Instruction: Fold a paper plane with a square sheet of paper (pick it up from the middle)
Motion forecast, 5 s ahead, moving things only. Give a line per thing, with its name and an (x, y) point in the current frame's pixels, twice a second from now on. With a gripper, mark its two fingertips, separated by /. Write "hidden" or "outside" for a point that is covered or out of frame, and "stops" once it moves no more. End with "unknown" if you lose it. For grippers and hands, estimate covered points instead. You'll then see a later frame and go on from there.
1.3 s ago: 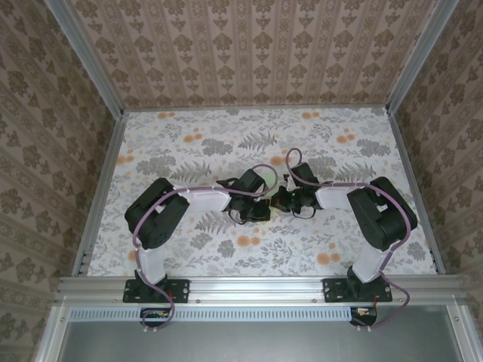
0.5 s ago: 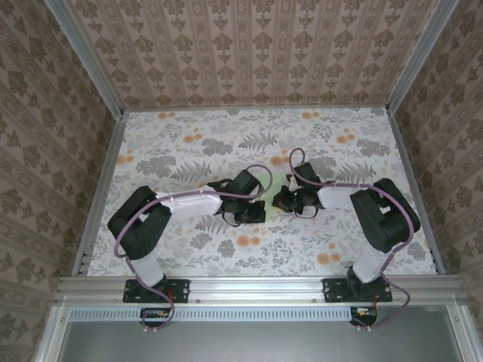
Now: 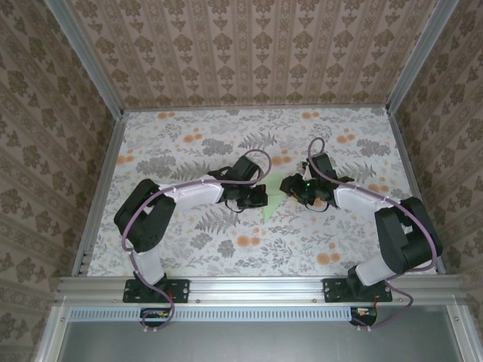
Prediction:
light green folded paper: (272, 193) (272, 193) (272, 193) (272, 193) (266, 194) (261, 195) (259, 198) (263, 202) (264, 203) stops
robot's left gripper: (265, 203)/(265, 203) (263, 206)/(263, 206) (260, 205)/(260, 205) (259, 205)/(259, 205) (228, 190)/(240, 188) (216, 188)/(231, 189) (232, 195)/(245, 202) (243, 199)/(253, 208) (246, 202)/(255, 211) (249, 205)/(255, 211) (251, 206)/(253, 208)
robot's right gripper: (281, 189)/(288, 194) (282, 195)/(289, 200) (277, 196)/(283, 200) (276, 197)/(276, 198) (262, 194)/(262, 194) (252, 181)/(252, 181) (258, 194)/(258, 194) (265, 199)/(265, 199) (267, 198)/(267, 198) (264, 198)/(265, 198) (265, 191)/(273, 201)

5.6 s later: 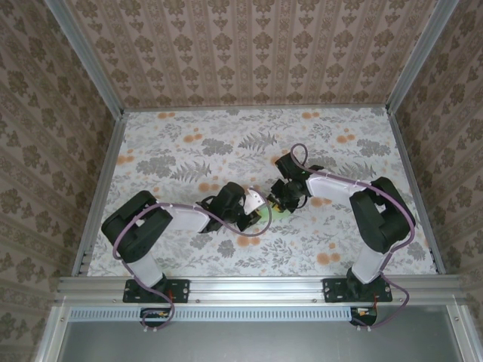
robot's left gripper: (257, 211)/(259, 215) (257, 213)/(260, 218) (260, 211)/(262, 214) (260, 209)/(261, 209) (261, 208)/(262, 208) (262, 208)/(263, 209) (261, 208)/(264, 208) (253, 198)/(259, 198) (261, 203)/(263, 203) (264, 204)/(264, 204) (261, 207)/(262, 207)
robot's right gripper: (270, 203)/(273, 207) (275, 206)/(275, 206) (269, 203)/(272, 205) (275, 187)/(287, 196) (274, 194)/(283, 200) (268, 197)/(277, 202) (269, 198)/(278, 203) stops

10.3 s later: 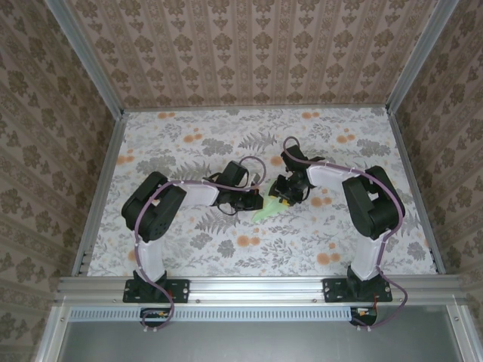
robot's right gripper: (274, 198)/(282, 202) (274, 192)/(279, 194) (266, 199)/(267, 199) (274, 196)/(274, 196) (270, 197)/(271, 197) (268, 203)/(268, 203) (279, 188)/(280, 189) (266, 195)/(267, 195) (274, 195)/(274, 195) (288, 182)/(289, 182) (288, 174)/(289, 174)

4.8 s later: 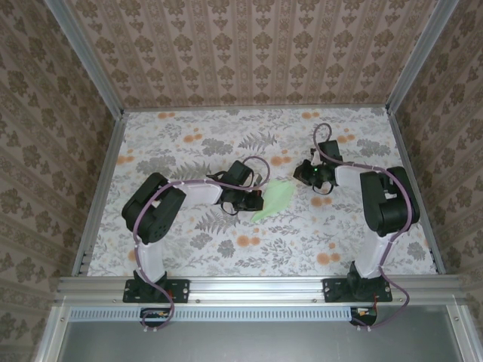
robot's left gripper: (260, 209)/(260, 209) (260, 208)/(260, 208) (258, 210)/(259, 210) (258, 214)/(261, 214) (256, 216)/(259, 216) (257, 220)/(259, 220) (255, 221)/(257, 221) (257, 211)/(259, 211) (262, 208)/(263, 208) (260, 212)/(261, 212) (256, 218)/(257, 217)
robot's right gripper: (294, 176)/(295, 176) (272, 196)/(273, 196) (270, 199)/(271, 200) (270, 199)/(270, 200) stops

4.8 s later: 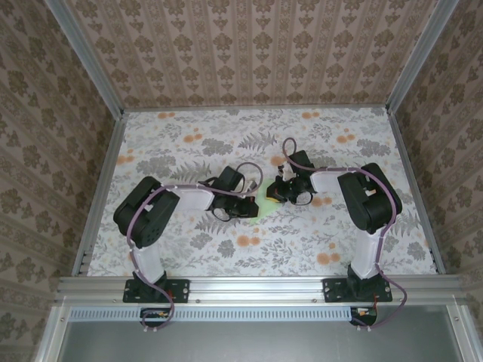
robot's left gripper: (257, 216)/(257, 216) (253, 222)/(253, 222) (249, 218)/(250, 218) (254, 215)/(255, 215) (254, 215)/(255, 215) (254, 215)/(254, 215) (254, 215)/(254, 215) (253, 207)/(260, 207) (226, 186)/(249, 183) (209, 187)/(232, 180) (212, 189)/(232, 179)
robot's right gripper: (266, 198)/(267, 199) (266, 199)/(267, 199) (266, 198)/(267, 198) (266, 197)/(267, 197) (258, 192)/(260, 193) (259, 202)/(260, 202) (274, 180)/(275, 181) (283, 171)/(290, 176) (269, 192)/(278, 197) (263, 193)/(270, 198) (261, 191)/(264, 193)

